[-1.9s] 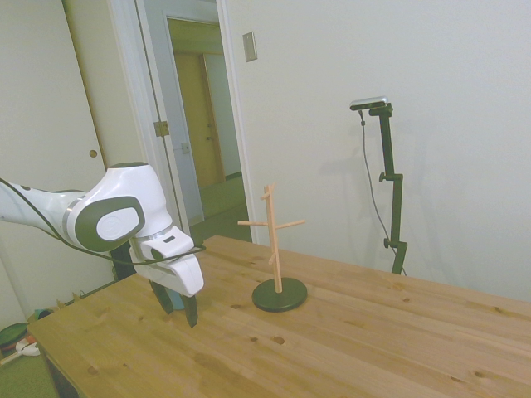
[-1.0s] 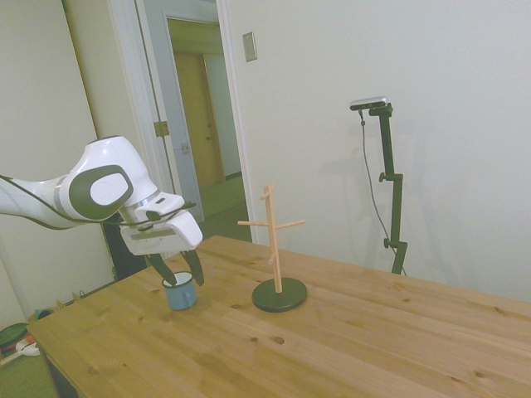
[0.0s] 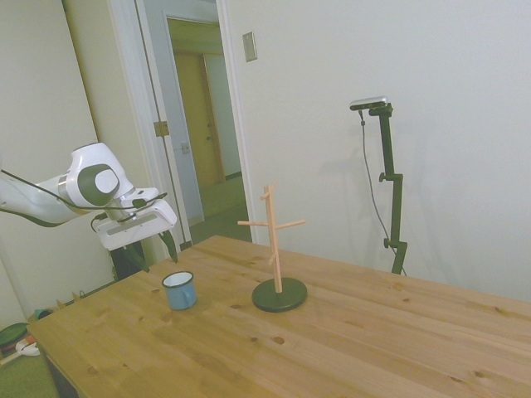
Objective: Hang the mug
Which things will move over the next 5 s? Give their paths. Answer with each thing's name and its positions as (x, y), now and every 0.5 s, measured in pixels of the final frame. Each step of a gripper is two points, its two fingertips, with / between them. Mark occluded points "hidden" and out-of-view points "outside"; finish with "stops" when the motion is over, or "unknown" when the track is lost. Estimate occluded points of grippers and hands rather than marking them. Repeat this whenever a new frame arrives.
blue mug: (180, 291) (180, 291) (180, 291) (180, 290) (180, 289) (180, 289) (180, 289) (189, 287) (205, 271) (210, 246) (208, 229)
gripper: (175, 261)/(149, 269) (182, 269)/(156, 277) (184, 270)/(158, 279) (179, 275)/(154, 283) (178, 279)/(153, 286) (179, 282)/(158, 288) (175, 284)/(164, 287) (173, 288)/(173, 288) (193, 275)/(193, 275) (198, 247)/(198, 247) (198, 230)/(198, 230)

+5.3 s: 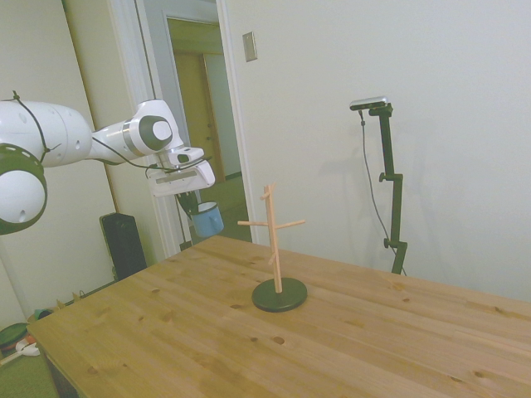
blue mug: (207, 220) (212, 219) (217, 219) (218, 219) (220, 218) (222, 218) (222, 218) (222, 217) (225, 217) (228, 217) (232, 218)
gripper: (196, 220)/(196, 220) (202, 219)/(202, 219) (205, 218)/(205, 218) (210, 219)/(209, 219) (213, 219)/(213, 219) (210, 216)/(210, 216) (212, 214)/(212, 214) (212, 214)/(212, 214) (215, 216)/(215, 216) (218, 214)/(218, 214) (222, 215)/(222, 215)

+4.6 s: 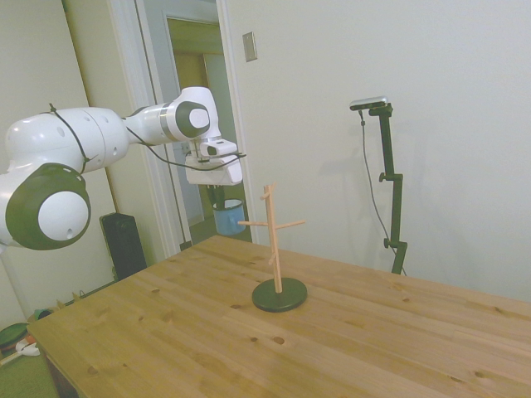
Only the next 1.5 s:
blue mug: (229, 217) (233, 218) (238, 220) (242, 221)
gripper: (219, 214)/(219, 214) (223, 215)/(223, 215) (229, 216)/(229, 216) (233, 217)/(233, 217)

